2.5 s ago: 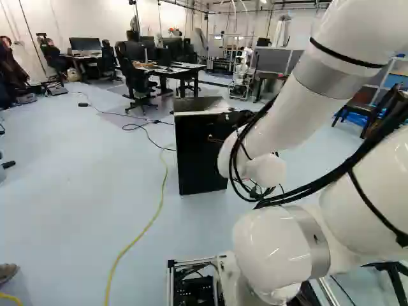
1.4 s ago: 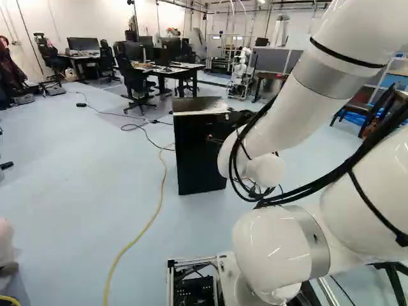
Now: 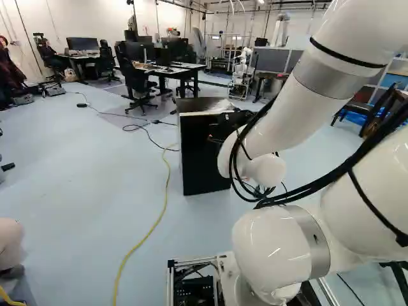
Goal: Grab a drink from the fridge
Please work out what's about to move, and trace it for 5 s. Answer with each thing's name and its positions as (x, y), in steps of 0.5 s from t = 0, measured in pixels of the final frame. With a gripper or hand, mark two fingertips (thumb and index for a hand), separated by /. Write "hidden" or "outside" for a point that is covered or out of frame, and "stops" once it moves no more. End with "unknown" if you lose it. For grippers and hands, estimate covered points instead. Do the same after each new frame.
black mini fridge door: (208, 153) (212, 154) (216, 156) (220, 157) (226, 159) (232, 160) (237, 161) (243, 162) (248, 163) stops

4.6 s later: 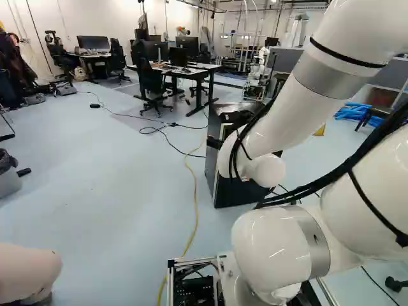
robot's right gripper: (211, 137)/(239, 136) (211, 136)/(239, 136) (212, 133)/(239, 135) (213, 130)/(239, 134) (214, 131)/(240, 136) (216, 132)/(241, 137) (217, 133)/(242, 139) (219, 134)/(243, 141) (220, 134)/(244, 140) (218, 132)/(242, 138) (218, 130)/(241, 138)

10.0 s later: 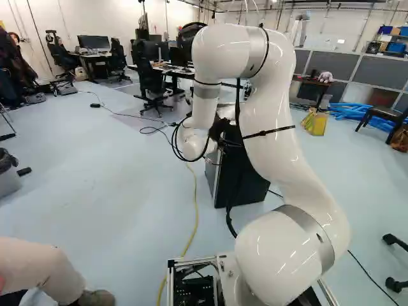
black mini fridge door: (251, 163) (251, 164) (251, 166) (252, 168) (253, 169) (254, 171) (255, 174) (258, 176) (260, 179) (263, 182) (267, 186)
robot's right gripper: (226, 131)/(244, 143) (227, 132)/(245, 144) (229, 133)/(247, 146) (230, 134)/(249, 147) (233, 136)/(251, 150) (235, 139)/(254, 153) (237, 141)/(256, 156) (241, 144)/(260, 160) (247, 147)/(266, 164) (254, 150)/(274, 168) (258, 153)/(278, 171)

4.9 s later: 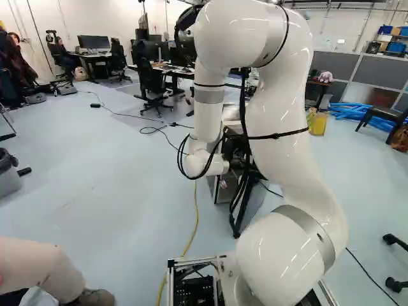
black mini fridge door: (266, 185) (270, 188) (275, 189) (280, 191) (285, 192) (290, 192) (297, 190) (302, 188) (306, 185) stops
robot's right gripper: (257, 152)/(277, 171) (263, 154)/(284, 174) (272, 157)/(292, 178) (282, 160)/(300, 183) (291, 160)/(306, 184) (301, 160)/(312, 184) (312, 159)/(319, 184) (324, 159)/(327, 183) (335, 158)/(334, 183) (335, 160)/(336, 184) (333, 156)/(337, 180)

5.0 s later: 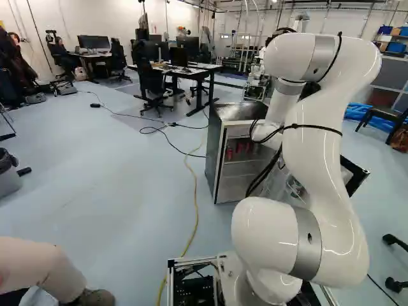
human hand: outside outside outside outside outside outside outside outside (1, 267)/(8, 280) (2, 263)/(12, 275) (5, 260)/(18, 277)
robot's right gripper: (333, 156)/(337, 180) (329, 158)/(333, 182) (329, 156)/(332, 180) (332, 154)/(334, 178) (336, 153)/(336, 176) (336, 154)/(337, 178) (328, 149)/(339, 172) (317, 143)/(336, 165) (307, 140)/(332, 158) (298, 138)/(325, 154) (289, 139)/(318, 151)

